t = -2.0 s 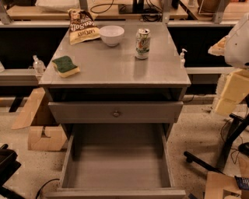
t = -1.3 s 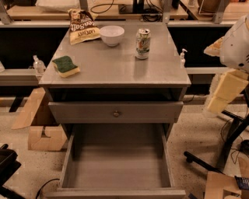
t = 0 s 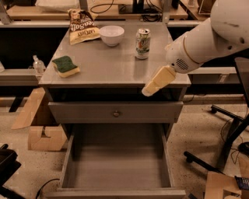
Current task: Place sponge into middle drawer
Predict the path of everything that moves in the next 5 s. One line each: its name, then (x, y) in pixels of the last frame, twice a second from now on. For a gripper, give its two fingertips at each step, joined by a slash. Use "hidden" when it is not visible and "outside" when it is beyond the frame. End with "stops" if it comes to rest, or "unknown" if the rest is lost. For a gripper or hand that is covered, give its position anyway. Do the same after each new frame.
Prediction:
robot gripper: (165, 48)/(145, 93) (157, 49)/(137, 92) (135, 50)/(116, 91) (112, 51)/(92, 89) (101, 50)/(81, 86) (96, 48)/(75, 81) (86, 47)/(65, 76) (79, 51)/(59, 76) (75, 57)/(56, 79) (74, 59)/(56, 77) (72, 60)/(58, 73)

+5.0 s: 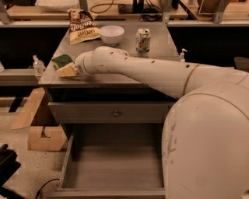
green and yellow sponge: (64, 64) (64, 62) (64, 62) (64, 62) (61, 61) (59, 60) (56, 58) (55, 57) (54, 55) (61, 63) (69, 70)
robot gripper: (72, 60)/(58, 73) (70, 61)/(61, 70) (71, 61)/(62, 70) (71, 60)/(62, 70) (69, 59)/(60, 69) (67, 57)/(57, 68) (65, 55)/(55, 67) (64, 54)/(54, 66) (63, 52)/(53, 65) (71, 59)/(61, 72) (80, 66)/(70, 80)

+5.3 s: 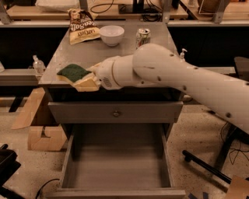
green and yellow sponge: (74, 75) (92, 85) (98, 91) (100, 97) (105, 109) (110, 118) (111, 123) (114, 128) (120, 136) (123, 142) (124, 149)
robot gripper: (86, 70)/(75, 86) (104, 79)/(93, 96) (110, 85)/(98, 102) (111, 91)/(101, 109) (116, 103)/(107, 122) (119, 112)/(112, 131) (119, 116)/(114, 135) (122, 121)/(116, 140) (128, 130)/(123, 147) (130, 135)/(126, 151) (130, 142)/(127, 157)

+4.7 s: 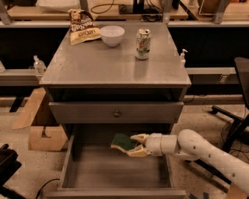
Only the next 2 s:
green and yellow sponge: (124, 143) (124, 152) (124, 155) (124, 156) (124, 157)
robot gripper: (131, 137)/(127, 153) (130, 145)/(127, 160) (129, 148)/(127, 163) (130, 149)/(127, 164) (130, 151)/(127, 165)

